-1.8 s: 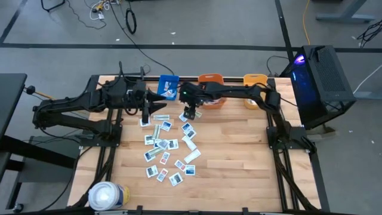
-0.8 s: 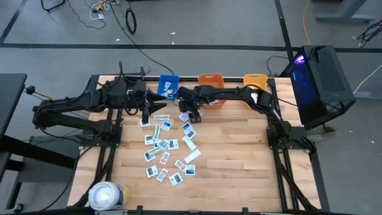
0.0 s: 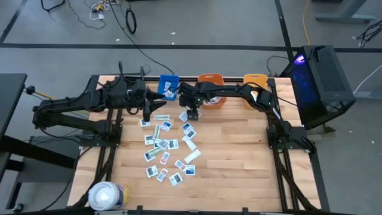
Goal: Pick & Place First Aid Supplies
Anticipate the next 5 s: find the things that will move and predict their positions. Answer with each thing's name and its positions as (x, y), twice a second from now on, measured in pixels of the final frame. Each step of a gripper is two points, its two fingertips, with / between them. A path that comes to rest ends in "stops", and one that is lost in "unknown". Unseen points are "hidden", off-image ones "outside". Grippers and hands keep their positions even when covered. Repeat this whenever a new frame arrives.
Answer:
robot's right gripper: (189, 114)/(189, 106) (187, 113)/(189, 105) (187, 113)/(189, 105) (189, 114)/(191, 106) (191, 113)/(193, 106) (192, 110)/(193, 110) (193, 111)/(193, 111) (190, 112)/(190, 112) (189, 109)/(189, 109) (204, 109)/(204, 109) (222, 106)/(222, 106)

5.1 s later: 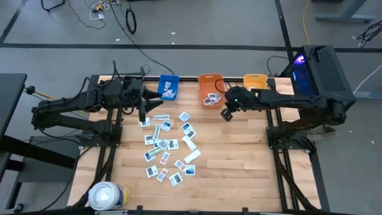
robot's right gripper: (225, 104)/(225, 104) (236, 89)/(236, 89) (254, 83)/(254, 83) (254, 83)/(254, 83) (253, 85)/(253, 85) (257, 81)/(257, 81) (258, 86)/(258, 86) (262, 83)/(262, 83) (258, 85)/(258, 85) (258, 89)/(258, 89) (258, 91)/(259, 91)

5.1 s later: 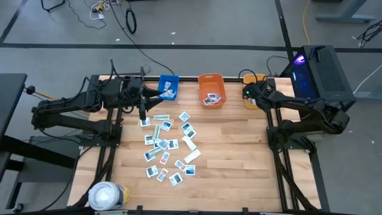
robot's left gripper: (163, 92)/(164, 99) (163, 92)/(164, 99) (163, 93)/(164, 99) (162, 97)/(164, 103) (162, 110)/(163, 116) (164, 120)/(165, 126) (164, 119)/(165, 125) (163, 117)/(165, 124) stops
robot's right gripper: (258, 91)/(260, 91) (247, 90)/(253, 89) (223, 110)/(226, 106) (220, 131)/(221, 125) (217, 139)/(218, 133) (213, 146)/(213, 139) (205, 147)/(203, 141) (204, 155)/(200, 147) (202, 157)/(198, 149) (196, 153)/(193, 145) (199, 159)/(195, 151)

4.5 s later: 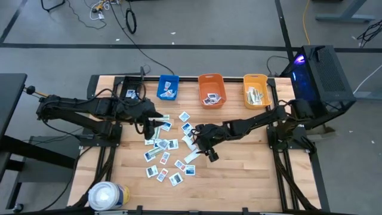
wide white wrapped bandage: (192, 156) (192, 156) (192, 156) (192, 158) (192, 159) (195, 143) (197, 127) (199, 112) (214, 98) hidden hidden
robot's left gripper: (163, 116)/(165, 123) (163, 115)/(165, 122) (163, 114)/(165, 121) (163, 114)/(165, 121) (163, 114)/(165, 121) (163, 114)/(165, 120) (166, 112)/(168, 119) (168, 110)/(170, 117) (168, 109)/(170, 116) (168, 107)/(170, 114) (167, 106)/(170, 113)
robot's right gripper: (196, 153)/(193, 145) (199, 159)/(195, 151) (200, 161)/(196, 154) (199, 159)/(197, 155) (198, 156)/(198, 156) (197, 152)/(196, 152) (196, 139)/(196, 139) (205, 115)/(205, 115) (217, 99)/(217, 99) (231, 95)/(231, 95) (249, 91)/(249, 91)

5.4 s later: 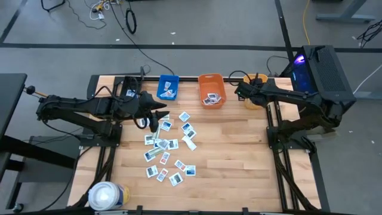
robot's right gripper: (256, 93)/(256, 93) (255, 94)/(255, 94) (254, 93)/(257, 93) (237, 92)/(243, 91) (209, 113)/(211, 108) (207, 136)/(206, 129) (203, 150)/(202, 140) (197, 150)/(197, 140) (190, 147)/(191, 138) (189, 148)/(193, 140) (184, 146)/(189, 138)

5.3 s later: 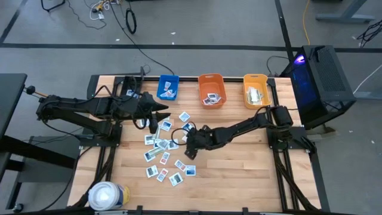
white wrapped bandage: (189, 143) (189, 143) (189, 143) (189, 143) (189, 143) (189, 143) (189, 144) (188, 144) (184, 136) (182, 129) (188, 128)
robot's left gripper: (169, 107)/(171, 114) (169, 107)/(171, 114) (169, 107)/(171, 114) (169, 107)/(171, 114) (169, 107)/(171, 114) (169, 107)/(171, 114) (169, 107)/(171, 114) (169, 107)/(171, 114) (170, 106)/(172, 113) (173, 109)/(173, 116) (173, 114)/(171, 123)
robot's right gripper: (187, 146)/(194, 137) (186, 145)/(192, 135) (187, 148)/(193, 139) (189, 148)/(194, 141) (189, 147)/(193, 142) (189, 147)/(192, 143) (189, 149)/(191, 145) (187, 149)/(189, 146) (185, 141)/(187, 138) (185, 134)/(187, 132) (193, 132)/(193, 130)

